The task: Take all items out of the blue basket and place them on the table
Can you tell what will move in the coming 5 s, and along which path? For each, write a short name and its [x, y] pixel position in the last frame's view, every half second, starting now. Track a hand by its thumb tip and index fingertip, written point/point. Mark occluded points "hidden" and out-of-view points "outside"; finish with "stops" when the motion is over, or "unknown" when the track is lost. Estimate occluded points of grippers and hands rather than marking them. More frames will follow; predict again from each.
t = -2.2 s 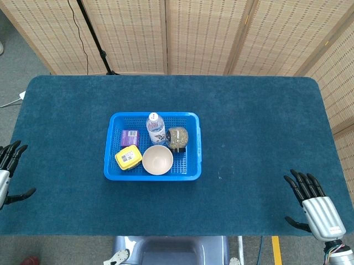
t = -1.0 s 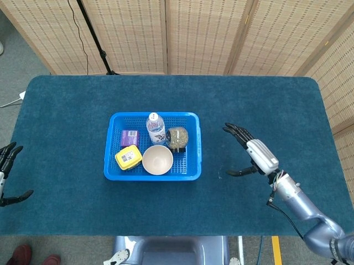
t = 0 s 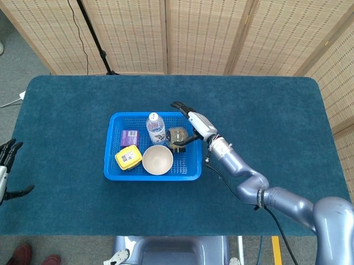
clear water bottle: [156, 129] [156, 129] [156, 129] [159, 120] [186, 98] [217, 104] [238, 117] stops
left robot hand: [34, 185]/[23, 142] [30, 184]/[17, 141] [30, 184]/[16, 140] [33, 184]/[20, 141] [37, 187]/[28, 143] [40, 188]/[32, 145] [42, 189]/[35, 146] [41, 188]/[33, 145] [39, 188]/[31, 145] stops
right robot hand: [174, 143]/[170, 104] [156, 136]/[157, 104] [152, 133]/[153, 113] [155, 124]/[157, 103] [183, 105]/[186, 80] [212, 112]/[217, 81] [231, 124]/[238, 84] [220, 128]/[218, 85] [184, 158]/[164, 120] [180, 160]/[160, 127] [183, 157]/[164, 129]

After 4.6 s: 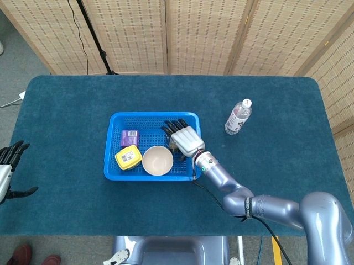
spice jar with black lid: [177, 139] [177, 139] [176, 138] [167, 129] [201, 132] [239, 138] [245, 145] [247, 149] stops
left robot hand: [38, 187]/[30, 144] [39, 186]/[30, 143] [38, 186]/[29, 143] [39, 188]/[31, 144] [43, 190]/[37, 147] [46, 192]/[42, 149] [45, 193]/[41, 149] [45, 192]/[41, 148] [43, 191]/[39, 148] [41, 190]/[35, 147] [40, 188]/[34, 145]
right robot hand: [180, 160]/[161, 128] [184, 157]/[165, 129] [182, 153]/[165, 127] [175, 146]/[159, 115] [208, 149]/[194, 116] [245, 155]/[232, 121] [250, 159]/[236, 124] [234, 162]/[215, 126] [190, 166]/[169, 136] [172, 164]/[154, 137] [167, 163]/[152, 138]

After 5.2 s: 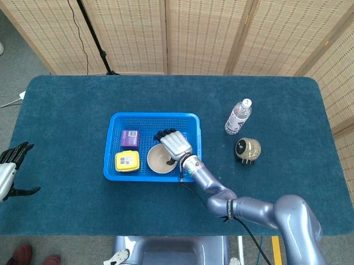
beige bowl: [163, 158] [164, 162] [169, 158] [176, 137] [228, 136] [237, 161] [227, 149] [227, 163] [226, 159] stops
left robot hand: [40, 187]/[34, 145] [40, 187]/[33, 144] [41, 188]/[35, 145] [43, 190]/[39, 147] [45, 193]/[41, 149] [46, 192]/[43, 150] [66, 186]/[68, 142] [97, 177]/[110, 135] [118, 171]/[134, 133] [125, 170]/[140, 135] [123, 172]/[139, 137]
right robot hand: [167, 163]/[154, 139] [165, 158]/[159, 145] [166, 148]/[163, 142] [180, 131]/[179, 122] [233, 131]/[232, 122] [242, 159]/[236, 146] [254, 165]/[247, 130] [273, 185]/[268, 146] [284, 189]/[284, 151] [288, 186]/[291, 148] [289, 185]/[294, 146]

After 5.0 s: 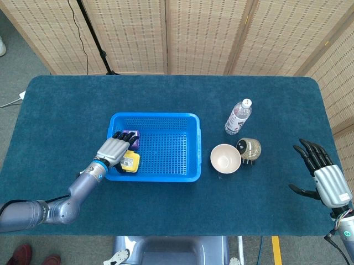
green container with yellow lid: [128, 162] [131, 157] [139, 150] [98, 123] [77, 123] [82, 130] stops
small purple box: [130, 140] [131, 138] [132, 137] [132, 137] [132, 137] [132, 137] [132, 137] [132, 137] [132, 137] [135, 140] [145, 152]
left robot hand: [123, 172]/[139, 137] [125, 167]/[137, 144] [133, 161]/[143, 137] [95, 136]/[99, 111] [77, 136]/[78, 106] [96, 150]/[103, 112] [118, 159]/[131, 123] [124, 158]/[135, 123] [130, 159]/[139, 125] [135, 165]/[147, 131] [144, 173]/[159, 140]

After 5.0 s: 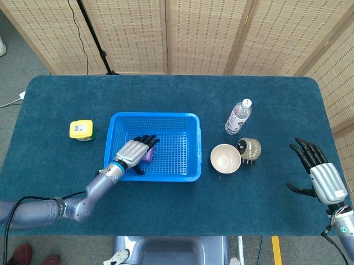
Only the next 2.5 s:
small purple box: [145, 152] [145, 152] [144, 153] [136, 135] [80, 140] [73, 167]
left robot hand: [144, 173]/[159, 140] [145, 170]/[158, 139] [146, 164]/[152, 146] [139, 146]/[145, 127] [84, 149]/[86, 130] [74, 171]/[79, 133]

